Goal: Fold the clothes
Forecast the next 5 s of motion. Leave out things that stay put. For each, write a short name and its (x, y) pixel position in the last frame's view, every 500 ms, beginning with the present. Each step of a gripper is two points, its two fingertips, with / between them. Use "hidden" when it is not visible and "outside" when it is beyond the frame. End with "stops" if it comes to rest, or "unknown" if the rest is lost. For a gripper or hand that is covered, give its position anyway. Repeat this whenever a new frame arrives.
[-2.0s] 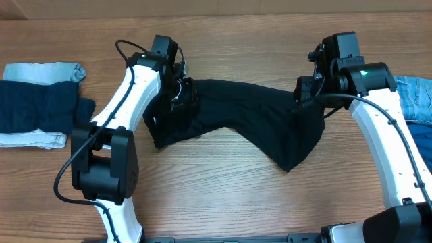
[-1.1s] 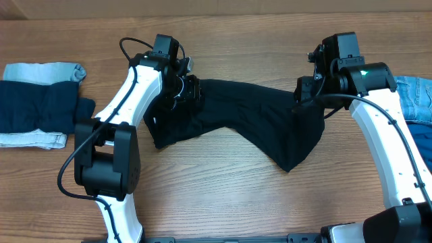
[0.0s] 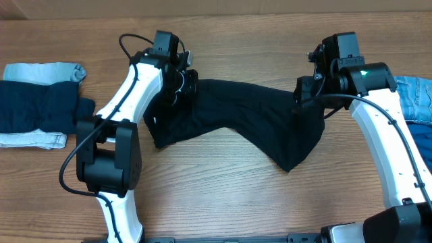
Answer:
black t-shirt: (236, 115) (224, 109) (224, 108) (224, 108) (222, 107) (218, 103) (212, 105) (210, 109) stops
robot's left gripper: (197, 94)/(197, 94) (168, 55)/(168, 55) (166, 50)/(166, 50) (167, 51)/(168, 51) (168, 51)/(168, 51) (167, 52)/(168, 52) (166, 53)/(166, 53) stops
robot's right gripper: (295, 99)/(312, 99) (289, 113)/(305, 114) (240, 146)/(260, 136) (260, 141)/(280, 137) (281, 136)/(281, 136) (272, 76)/(272, 76) (265, 108)/(265, 108) (254, 98)/(254, 98) (274, 111)/(281, 110) (219, 113)/(228, 116) (256, 121)/(265, 125)

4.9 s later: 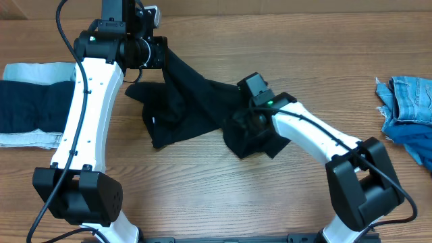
black t-shirt: (211, 110) (211, 110) (211, 110) (211, 110) (211, 110) (211, 110) (211, 104) (214, 84) (211, 74) (196, 102) (186, 158)
robot's left gripper: (165, 55)/(165, 55) (165, 55)/(165, 55) (166, 55)/(166, 55) (167, 55)/(167, 55) (167, 55)/(167, 55) (167, 55)/(167, 55) (168, 55)/(168, 55) (125, 29)/(125, 29) outside outside outside
robot's right gripper: (238, 122)/(248, 127) (276, 111)/(284, 112) (223, 106)/(237, 110) (235, 119)/(247, 122) (231, 118)/(247, 122) (231, 121)/(242, 127) (245, 128)/(245, 128) (364, 62)/(364, 62) (375, 24)/(375, 24) (425, 51)/(425, 51) outside

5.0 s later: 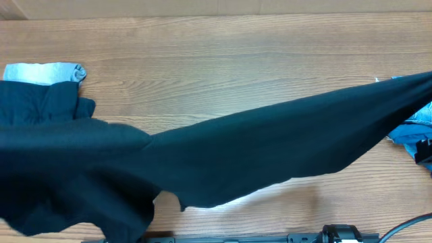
black t-shirt: (186, 162) (205, 127) (224, 93) (225, 95) (225, 99) (225, 99) (225, 99) (225, 99) (225, 99) (225, 99) (227, 94)
robot's left gripper: outside outside (122, 2)/(122, 2) (118, 8)/(136, 8) (135, 31)/(146, 31) (142, 59)/(161, 61) (144, 119)/(162, 117) (170, 140)/(184, 139) (183, 167)/(194, 170) (187, 167)/(187, 167) (169, 145)/(170, 145)
robot's right gripper: outside (364, 43)/(365, 43) (329, 31)/(329, 31) (323, 17)/(352, 12) (305, 70)/(330, 73) (307, 91)/(338, 99) (203, 163)/(226, 156) (244, 128)/(267, 133) (286, 115)/(308, 122) (290, 115)/(310, 120) (302, 143)/(302, 143)

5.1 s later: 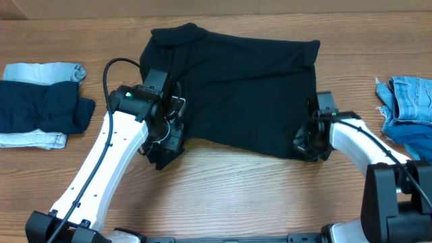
black t-shirt: (227, 93) (228, 99) (228, 103) (224, 102) (215, 101) (216, 102) (219, 102) stops
robot's left gripper: (168, 145)/(170, 145) (167, 145)/(170, 146) (159, 116)/(164, 116) (159, 118)/(161, 117) (139, 107)/(148, 105) (145, 131)/(154, 129) (137, 118)/(145, 117) (144, 66)/(145, 66) (152, 76)/(152, 76) (133, 68)/(135, 68) (153, 72)/(153, 72)
robot's right gripper: (303, 150)/(304, 150) (326, 161)/(326, 161) (315, 134)/(315, 134) (292, 136)/(292, 136) (286, 139)/(286, 139) (286, 149)/(286, 149) (318, 140)/(318, 140) (279, 110)/(279, 110) (270, 132)/(270, 132) (274, 134)/(274, 134) (275, 134)/(275, 134)

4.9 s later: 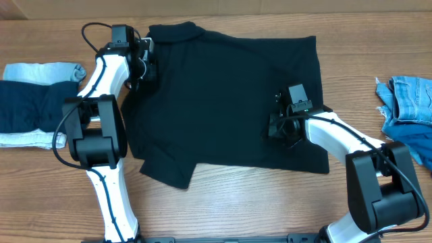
robot's left gripper: (155, 75)/(155, 75) (141, 67)/(143, 67) (141, 75)/(145, 75) (147, 148)/(155, 147) (186, 179)/(199, 187) (182, 182)/(188, 185) (183, 159)/(185, 160) (180, 151)/(188, 154) (151, 173)/(168, 167) (155, 172)/(162, 171) (158, 140)/(158, 140)
robot's right gripper: (275, 134)/(275, 134) (275, 134)/(275, 134) (277, 116)/(291, 117) (277, 123)/(299, 124) (276, 123)/(299, 124) (286, 117)/(309, 119) (286, 123)/(307, 126) (279, 142)/(300, 146) stops

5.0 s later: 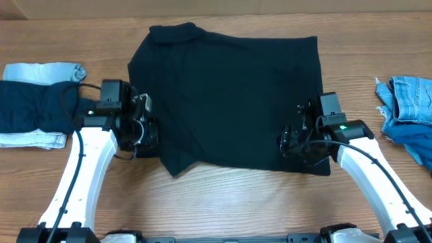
black t-shirt: (225, 101) (229, 96) (230, 93) (230, 92) (230, 92) (231, 92) (231, 92) (231, 92) (229, 90) stops
robot's left gripper: (158, 140)/(158, 140) (151, 116)/(151, 116) (154, 99)/(154, 99) (155, 90)/(155, 90) (139, 90)/(159, 84) (161, 108)/(181, 104) (156, 107)/(178, 104) (156, 106)/(178, 103) (156, 105)/(178, 102) (156, 103)/(178, 100) (166, 119)/(187, 118)
robot's right gripper: (278, 144)/(300, 148) (279, 151)/(300, 157) (278, 147)/(301, 150) (278, 147)/(301, 150) (278, 148)/(301, 150) (312, 139)/(335, 154) (321, 148)/(333, 155) (325, 151)/(325, 151) (323, 124)/(323, 124) (331, 120)/(331, 120) (329, 121)/(329, 121)

